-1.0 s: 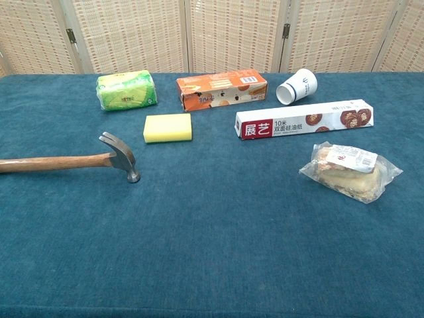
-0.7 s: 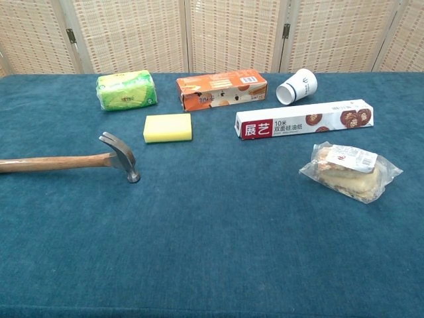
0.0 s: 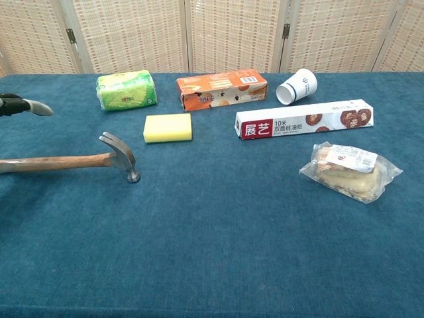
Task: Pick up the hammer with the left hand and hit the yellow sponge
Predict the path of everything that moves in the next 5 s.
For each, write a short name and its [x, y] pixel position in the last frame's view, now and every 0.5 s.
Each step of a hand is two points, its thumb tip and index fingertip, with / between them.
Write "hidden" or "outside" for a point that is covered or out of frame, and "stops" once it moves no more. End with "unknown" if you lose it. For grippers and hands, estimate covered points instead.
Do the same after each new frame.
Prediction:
claw hammer with wooden handle: [74, 161] [74, 161] [74, 161] [74, 161] [74, 159] [78, 142] [89, 122] [104, 108] [106, 100] [111, 114] [109, 91]
left robot hand: [16, 167]/[52, 113] [71, 182]/[99, 148] [76, 176]/[91, 156] [78, 169]/[89, 158] [79, 164]/[89, 155] [82, 148]/[92, 139] [91, 128]/[103, 120] [106, 114]/[119, 108] [107, 105]/[117, 101] [113, 119]/[122, 116] [111, 97]/[121, 95]

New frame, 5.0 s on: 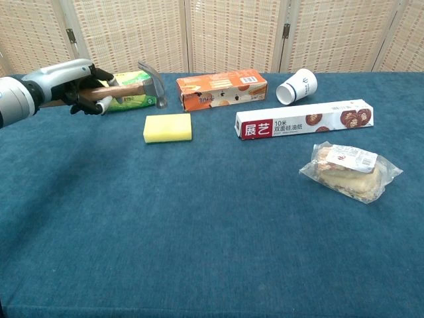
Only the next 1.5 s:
claw hammer with wooden handle: [109, 91] [115, 116] [93, 127] [72, 156]
left robot hand: [111, 97]/[121, 95] [118, 121]/[127, 119] [93, 134]/[108, 120] [68, 165]/[91, 134]

